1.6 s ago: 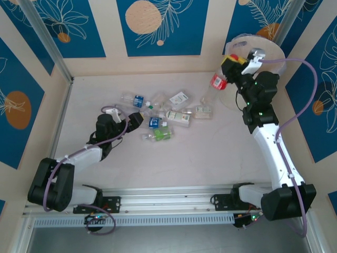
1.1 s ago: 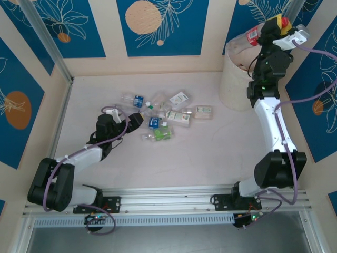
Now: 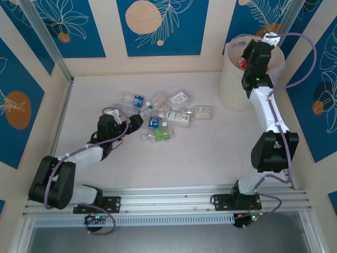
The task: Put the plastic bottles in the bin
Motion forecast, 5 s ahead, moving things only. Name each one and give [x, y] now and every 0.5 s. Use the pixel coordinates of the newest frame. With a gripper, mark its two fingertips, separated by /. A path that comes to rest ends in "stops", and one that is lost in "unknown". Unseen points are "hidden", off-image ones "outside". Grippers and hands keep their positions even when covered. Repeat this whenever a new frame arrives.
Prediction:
red-label plastic bottle: [243, 62] [239, 66] [236, 69] stops
green-label plastic bottle: [159, 134] [159, 134] [159, 134] [159, 134] [159, 134] [161, 135] [165, 136] [170, 134] [175, 129] [180, 123] [185, 116]
robot's left gripper: [132, 124]/[142, 118] [132, 124]/[143, 118] [132, 124]/[143, 117] [130, 126]/[142, 117] [139, 127]/[154, 124] [154, 136]/[168, 142] [155, 137]/[167, 146] [159, 138]/[167, 143] [170, 131]/[177, 136] [178, 115]/[185, 121] [181, 114]/[188, 120]
robot's right gripper: [256, 41]/[262, 44] [245, 41]/[252, 44] [237, 32]/[251, 38] [229, 42]/[247, 48] [220, 83]/[236, 88] [218, 93]/[233, 98] [218, 93]/[234, 98] [217, 97]/[232, 102] [208, 107]/[216, 118] [192, 102]/[198, 112] [187, 104]/[194, 109]

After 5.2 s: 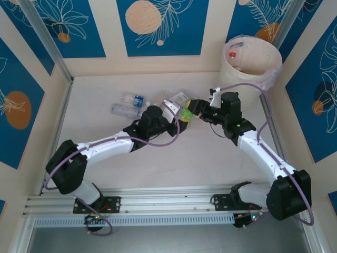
green-label plastic bottle: [186, 114] [188, 113] [201, 107] [226, 81] [253, 57] [262, 52] [258, 54] hidden hidden hidden hidden
robot's left gripper: [180, 115]/[188, 121] [175, 116]/[188, 128] [152, 113]/[170, 119] [135, 117]/[153, 118] [129, 120]/[147, 120] [129, 121]/[146, 121] [131, 124]/[148, 123] [131, 124]/[148, 123] [128, 125]/[145, 123] [121, 126]/[136, 118] [115, 124]/[127, 111]
robot's right gripper: [188, 104]/[193, 108] [190, 104]/[196, 108] [202, 100]/[209, 103] [225, 76]/[233, 80] [255, 47]/[263, 54] [265, 46]/[274, 53] [255, 46]/[266, 49] [262, 47]/[279, 51] [259, 48]/[277, 54] [245, 56]/[265, 64] [216, 97]/[232, 97]

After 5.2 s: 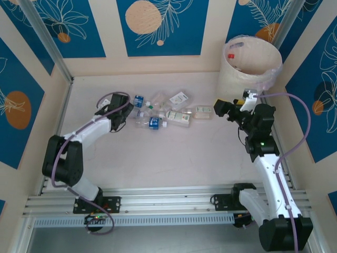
clear unlabelled plastic bottle: [127, 111] [127, 111] [126, 111] [126, 111] [120, 115] [113, 114] [141, 112] [165, 111] [169, 113] [172, 112] [183, 110]
blue-label plastic bottle: [151, 123] [151, 123] [151, 127] [152, 131] [153, 136] [154, 140] stops
robot's left gripper: [115, 122]/[126, 107] [109, 112]/[115, 99] [115, 115]/[119, 104] [115, 114]/[117, 106] [107, 118]/[108, 111] [100, 111]/[102, 104] [125, 91]/[130, 88] [166, 96]/[170, 96] [171, 96]/[174, 96] [170, 96]/[177, 96] [162, 93]/[174, 94]
robot's right gripper: [218, 99]/[234, 100] [223, 102]/[241, 102] [223, 104]/[242, 105] [224, 104]/[243, 105] [223, 104]/[242, 105] [215, 104]/[232, 104] [195, 112]/[209, 107] [171, 119]/[180, 113] [162, 115]/[170, 112] [165, 114]/[171, 113] [176, 113]/[182, 112]

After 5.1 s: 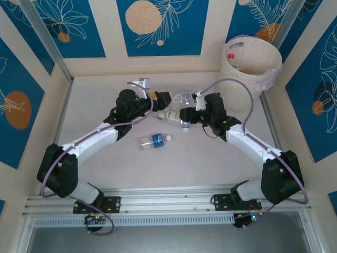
clear unlabelled plastic bottle: [185, 110] [210, 93] [235, 51] [248, 44] [246, 62] hidden hidden hidden hidden hidden hidden
robot's left gripper: [158, 93]/[171, 94] [146, 106]/[161, 105] [135, 110]/[152, 109] [130, 111]/[147, 111] [130, 112]/[147, 111] [129, 113]/[146, 112] [131, 116]/[148, 117] [133, 116]/[150, 120] [133, 117]/[150, 120] [132, 117]/[149, 119] [131, 119]/[148, 121]
robot's right gripper: [180, 112]/[186, 111] [203, 99]/[210, 99] [228, 52]/[236, 53] [242, 44]/[250, 46] [247, 50]/[263, 53] [241, 49]/[260, 54] [235, 56]/[254, 61] [204, 77]/[221, 76] [196, 111]/[209, 101] [200, 116]/[206, 103] [199, 122]/[204, 108]

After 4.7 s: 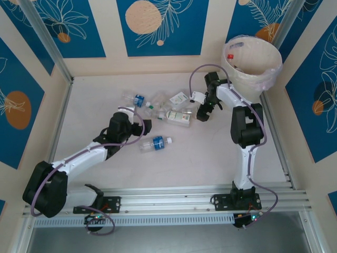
short square plastic bottle: [199, 112] [199, 113] [202, 117] [203, 108] [203, 100] [216, 73] [242, 48] [250, 51] [241, 64] [242, 67] hidden
robot's left gripper: [131, 118]/[148, 120] [130, 118]/[148, 120] [130, 118]/[148, 120] [131, 119]/[148, 120] [126, 118]/[143, 115] [123, 120]/[140, 116] [121, 122]/[137, 117] [117, 120]/[133, 116] [118, 120]/[134, 116] [127, 122]/[143, 124] [135, 126]/[150, 134]
robot's right gripper: [200, 118]/[205, 104] [199, 125]/[204, 114] [202, 129]/[206, 122] [205, 119]/[211, 113] [200, 112]/[208, 107] [204, 84]/[213, 82] [235, 53]/[245, 55] [239, 56]/[248, 60] [229, 52]/[244, 59] [232, 49]/[248, 56] [233, 57]/[249, 63]

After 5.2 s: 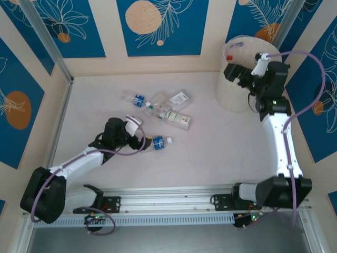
blue-label plastic bottle: [155, 143] [155, 143] [155, 143] [156, 143] [158, 140] [168, 134] [175, 129] [176, 129] [181, 126] [195, 101] [218, 64]
robot's left gripper: [138, 127]/[151, 138] [143, 132]/[152, 148] [144, 138]/[149, 152] [149, 142]/[152, 150] [152, 140]/[155, 147] [169, 132]/[172, 139] [172, 131]/[175, 139] [171, 130]/[176, 142] [166, 125]/[175, 141] [150, 113]/[165, 126] [134, 116]/[152, 125]
robot's right gripper: [228, 66]/[245, 71] [224, 94]/[239, 99] [227, 92]/[243, 98] [228, 92]/[245, 98] [215, 102]/[231, 106] [189, 121]/[198, 126] [179, 118]/[185, 120] [181, 119]/[184, 119] [188, 113]/[191, 114] [199, 98]/[203, 98] [226, 49]/[231, 49]

